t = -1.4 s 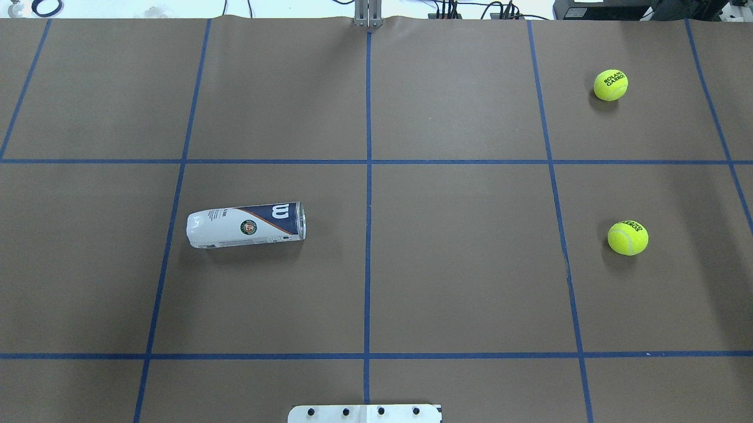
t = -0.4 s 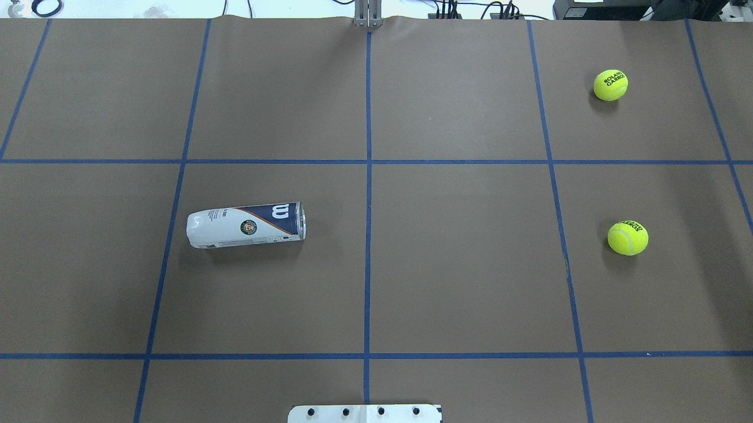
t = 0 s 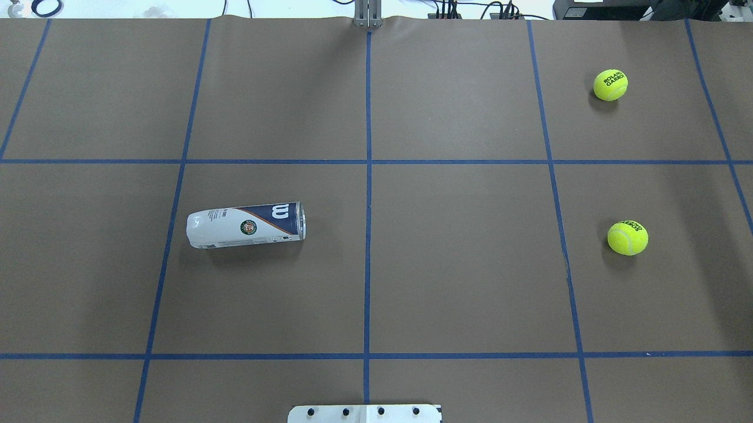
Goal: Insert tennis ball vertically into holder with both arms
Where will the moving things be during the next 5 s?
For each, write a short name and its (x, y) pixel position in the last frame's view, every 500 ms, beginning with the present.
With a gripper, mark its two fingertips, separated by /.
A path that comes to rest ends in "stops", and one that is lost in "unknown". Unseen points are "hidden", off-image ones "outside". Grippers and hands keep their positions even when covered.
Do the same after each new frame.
robot's left gripper: outside (136, 85)/(161, 124) (247, 132)/(261, 178) (284, 176)/(293, 225) (287, 187)/(294, 234) (290, 192)/(296, 237) (298, 196)/(302, 240) (299, 197)/(302, 241) (299, 200)/(302, 244) stops

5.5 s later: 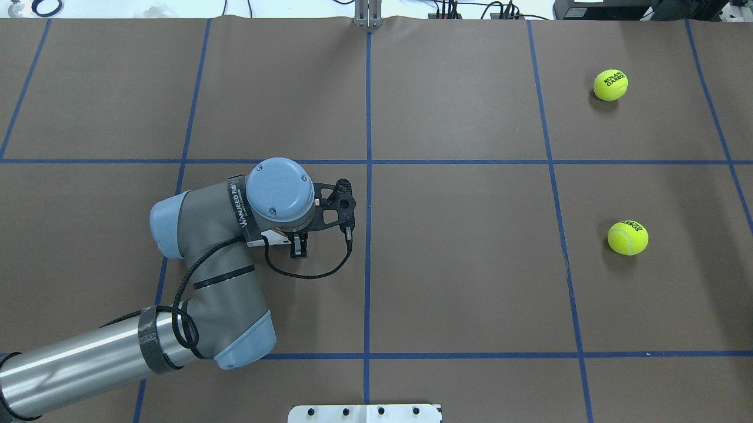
white and blue tennis ball can: (247, 226) (250, 214) (276, 189) (331, 151) (348, 112) (346, 117) (345, 132) (346, 144) (346, 151) (346, 156) (345, 159)
robot's left gripper: (297, 205)/(300, 245) (301, 200)/(304, 235) (315, 150)/(325, 189) (351, 93)/(380, 128) (341, 53)/(378, 79) (318, 74)/(355, 93) (322, 112)/(358, 132) (323, 118)/(359, 138) (326, 119)/(362, 140) (328, 123)/(363, 144) (323, 124)/(366, 150)

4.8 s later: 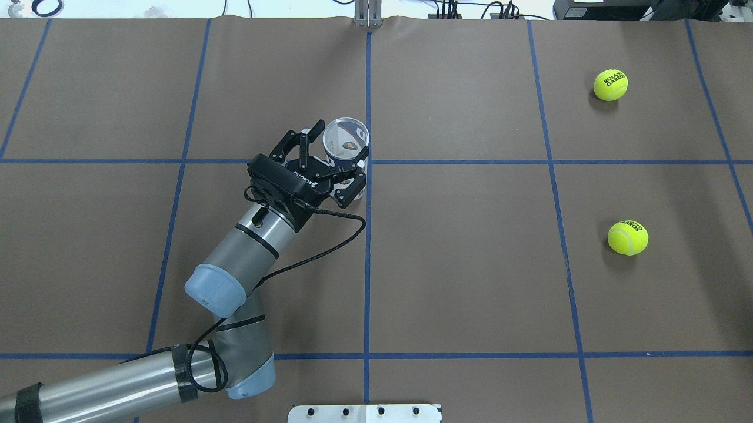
robot's left gripper: (326, 124)/(365, 146) (326, 122)/(369, 148) (332, 94)/(381, 120) (328, 46)/(386, 75) (294, 20)/(353, 46) (270, 10)/(329, 36) outside/(317, 18) outside/(305, 7) (215, 20)/(267, 35) (193, 66)/(242, 80) (236, 129)/(281, 142)
robot's right gripper: outside outside outside outside outside (678, 144)/(724, 139) (637, 175)/(679, 172) (637, 180)/(679, 177) (639, 183)/(681, 180) (641, 185)/(683, 182) (644, 189)/(686, 187)

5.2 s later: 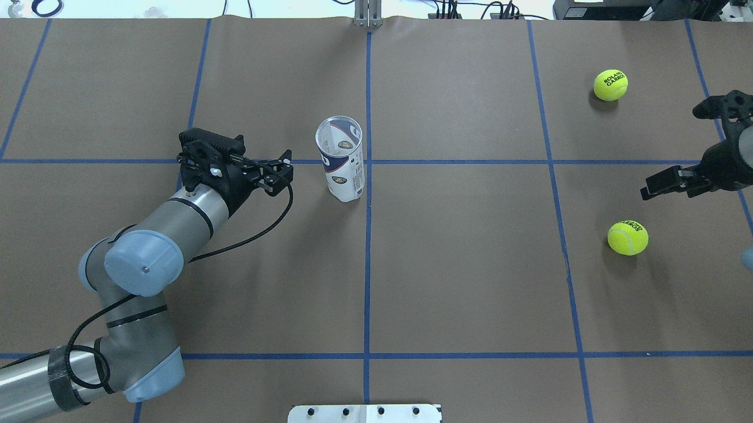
yellow tennis ball: (627, 237) (627, 237) (627, 237) (631, 228) (636, 214) (641, 200) (633, 190) (625, 182) (623, 173) stops
robot's left gripper: (243, 139)/(287, 153) (245, 145)/(289, 159) (243, 145)/(287, 159) (243, 145)/(287, 159) (242, 146)/(286, 160) (249, 166)/(291, 182) (275, 188)/(317, 205) (307, 180)/(349, 197) (310, 176)/(352, 192) (312, 168)/(355, 185) (319, 161)/(361, 177)
robot's right gripper: (642, 196)/(684, 193) (617, 231)/(658, 224) (607, 246)/(647, 237) (604, 246)/(642, 237) (616, 230)/(644, 224) (624, 205)/(651, 201) (616, 194)/(643, 190) (608, 187)/(634, 183) (606, 178)/(632, 175) stops

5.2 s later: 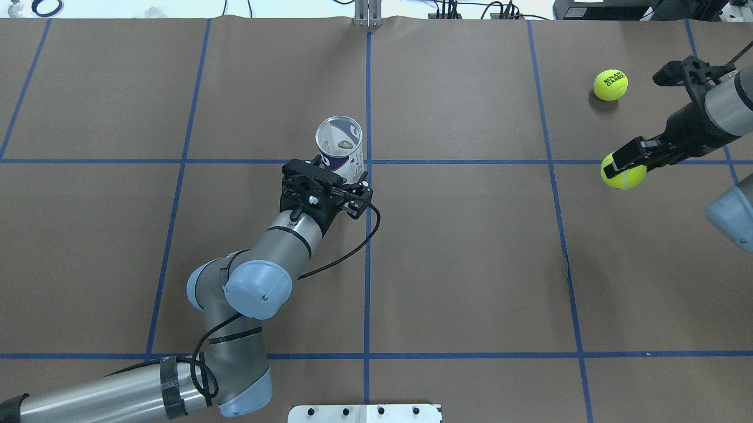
yellow tennis ball: (624, 169) (620, 156) (604, 136) (552, 105) (479, 105) (406, 106) (374, 113) (363, 112) (359, 117) (357, 141) (355, 166)
robot's left gripper: (320, 159)/(363, 174) (318, 154)/(359, 169) (329, 156)/(370, 171) (331, 156)/(372, 171) (331, 155)/(372, 170) (335, 155)/(373, 168) stops
robot's right gripper: (606, 174)/(633, 171) (604, 161)/(630, 159) (585, 139)/(612, 138) (534, 107)/(564, 108) (453, 99)/(488, 103) (381, 105)/(420, 109) (352, 115)/(391, 117) (340, 113)/(380, 114) (339, 120)/(376, 120) (335, 123)/(374, 123) (327, 119)/(380, 119)

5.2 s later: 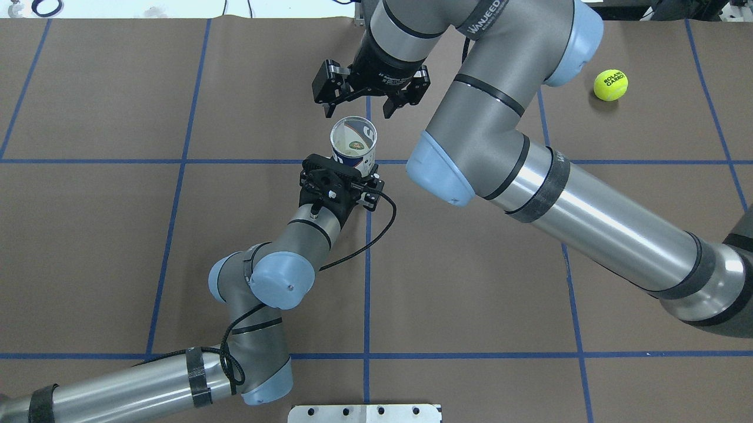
yellow tennis ball: (611, 85) (611, 85) hidden hidden (611, 85) (611, 85) (609, 80) (603, 62) (590, 36) (483, 45) (392, 58)
robot's right gripper: (331, 112)/(385, 113) (405, 70)/(454, 69) (484, 51)/(529, 43) (563, 40)/(602, 22) (598, 64)/(632, 42) (595, 84)/(627, 61) (592, 99)/(623, 77) (596, 90)/(619, 74) (572, 46)/(598, 31) (464, 28)/(495, 28) (361, 63)/(397, 69)

